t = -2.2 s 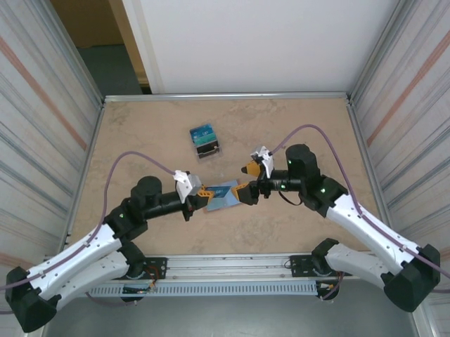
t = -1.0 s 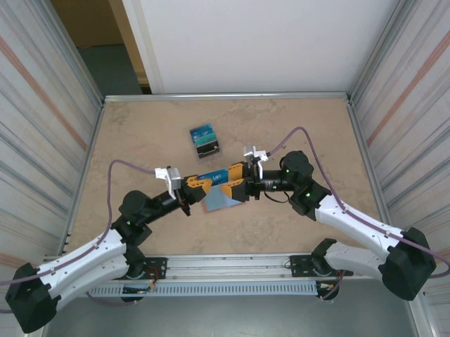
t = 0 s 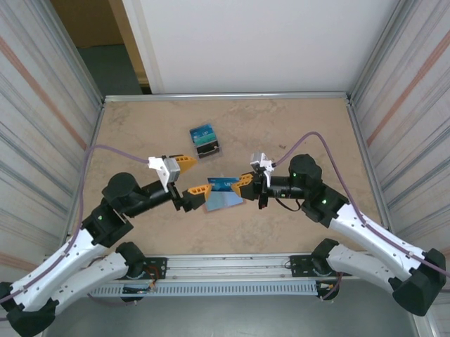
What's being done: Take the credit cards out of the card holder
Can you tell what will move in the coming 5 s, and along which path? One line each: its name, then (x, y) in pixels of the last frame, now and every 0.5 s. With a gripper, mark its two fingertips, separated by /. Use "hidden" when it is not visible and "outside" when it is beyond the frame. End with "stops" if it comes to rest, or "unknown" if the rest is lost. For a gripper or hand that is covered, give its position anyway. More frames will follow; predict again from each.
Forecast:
blue credit card: (222, 184) (228, 190) (230, 191) (219, 164) (205, 134) (202, 127) (201, 127) (202, 130) (203, 132) (205, 135) (206, 139)
clear tiered card stand: (205, 142) (205, 142) (205, 142) (205, 142) (205, 142) (205, 142) (205, 142) (205, 142) (206, 144) (208, 147) (210, 150)
robot's left gripper: (197, 161)/(210, 184) (218, 169)/(226, 197) (232, 191)/(232, 192) (218, 168)/(218, 168) (204, 129)/(204, 130) (204, 125)/(205, 125) (202, 122)/(202, 123) (204, 128)/(204, 128) (205, 131)/(205, 132) (206, 137)/(206, 138) (210, 137)/(212, 141)
robot's right gripper: (232, 184)/(232, 183) (237, 189)/(237, 189) (238, 192)/(238, 192) (238, 192)/(250, 168) (248, 170)/(270, 153) (253, 165)/(277, 152) (252, 165)/(276, 153) (253, 164)/(277, 152) (253, 164)/(277, 153) (253, 164)/(277, 154) (254, 168)/(278, 158)

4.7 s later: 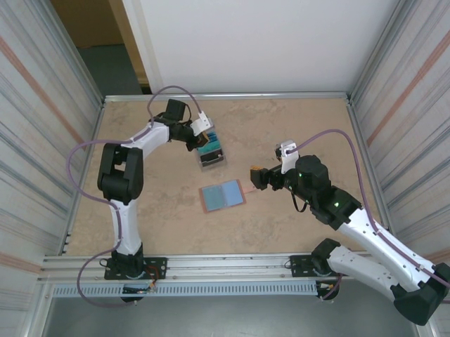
pink card holder with clear sleeves: (222, 195) (222, 195) (222, 195) (222, 195) (222, 195) (222, 195) (222, 195) (222, 195) (224, 195) (230, 194) (231, 193)
robot's left gripper: (209, 139)/(209, 140) (209, 134)/(211, 138) (191, 110)/(207, 130) (160, 151)/(184, 158) (143, 176)/(167, 175) (142, 180)/(166, 178) (144, 183)/(168, 181) (147, 181)/(171, 180) (154, 177)/(178, 179) (167, 173)/(192, 180) (176, 172)/(200, 181)
robot's right gripper: (253, 165)/(277, 155) (254, 168)/(278, 158) (240, 178)/(262, 169) (222, 196)/(236, 190) (207, 200)/(216, 195) (207, 204)/(218, 198) (206, 203)/(217, 197) (207, 203)/(217, 197) (212, 199)/(218, 196) (221, 196)/(227, 193) (233, 190)/(239, 188)

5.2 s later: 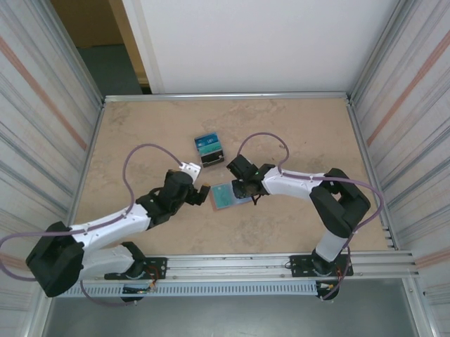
robot's left gripper: (182, 173)/(205, 183) (191, 175)/(213, 186) (193, 179)/(214, 190) (192, 180)/(214, 191) (192, 180)/(213, 191) (191, 181)/(213, 192) (191, 181)/(213, 192) (191, 180)/(212, 192) (191, 181)/(213, 192) (191, 181)/(213, 192) (193, 177)/(213, 190)
robot's right gripper: (239, 189)/(245, 187) (245, 184)/(252, 183) (236, 186)/(241, 185) (229, 190)/(233, 190) (227, 190)/(231, 190) (226, 191)/(229, 192) (227, 191)/(228, 192) (228, 191)/(228, 191) (231, 192)/(231, 192) (234, 190)/(234, 190) (236, 187)/(236, 188)

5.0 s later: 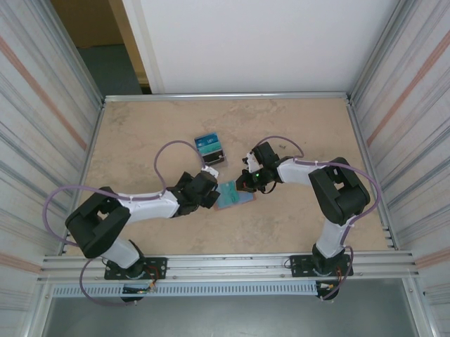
teal credit card: (229, 193) (230, 193) (231, 193) (231, 192) (229, 192) (231, 192) (237, 187) (236, 183) (228, 185) (228, 189) (229, 191)
robot's left gripper: (193, 177)/(213, 190) (201, 172)/(222, 186) (205, 175)/(224, 189) (205, 175)/(224, 189) (205, 175)/(224, 189) (204, 175)/(224, 189) (199, 177)/(219, 191) (194, 165)/(217, 179) (195, 163)/(208, 179) (220, 179)/(222, 191) (230, 190)/(230, 191)

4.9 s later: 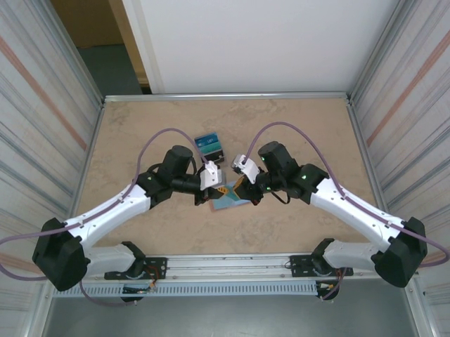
teal credit card: (230, 192) (223, 187) (220, 180) (218, 173) (221, 174) (226, 180) (227, 182) (226, 178) (214, 152) (211, 143) (210, 144)
robot's left gripper: (229, 190)/(229, 191) (218, 187)/(219, 187) (210, 177)/(211, 178) (213, 174)/(213, 174) (207, 169)/(215, 182) (212, 163)/(219, 178) (225, 174)/(227, 184) (224, 176)/(224, 176) (214, 150)/(215, 151) (213, 137)/(213, 138) (214, 139)/(214, 140)
robot's right gripper: (233, 189)/(233, 188) (237, 182)/(246, 171) (225, 176)/(233, 167) (221, 175)/(222, 173) (225, 177)/(225, 177) (231, 183)/(231, 182) (231, 186)/(231, 186) (231, 186)/(235, 179) (235, 178)/(253, 164) (242, 169)/(265, 159) (242, 169)/(264, 161)

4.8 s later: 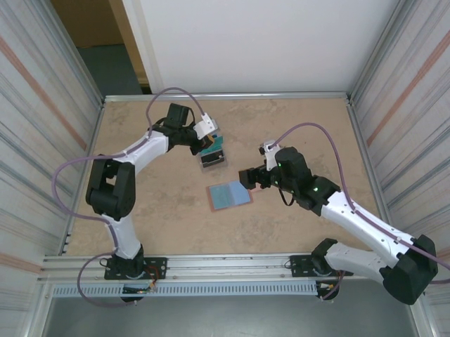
robot's left gripper: (214, 140)/(214, 140) (211, 139)/(211, 140) (211, 140)/(212, 143) (209, 132)/(212, 138) (182, 146)/(203, 159) (149, 169)/(175, 171) (148, 172)/(174, 172) (150, 173)/(175, 173) (151, 174)/(176, 174) (152, 172)/(177, 172) (160, 172)/(185, 175)
robot's right gripper: (242, 169)/(265, 160) (243, 168)/(265, 160) (242, 169)/(265, 161) (241, 168)/(262, 161) (229, 182)/(240, 178) (215, 193)/(223, 189) (212, 197)/(222, 191) (212, 199)/(223, 192) (213, 199)/(222, 194) (220, 194)/(225, 192) (216, 201)/(218, 200)

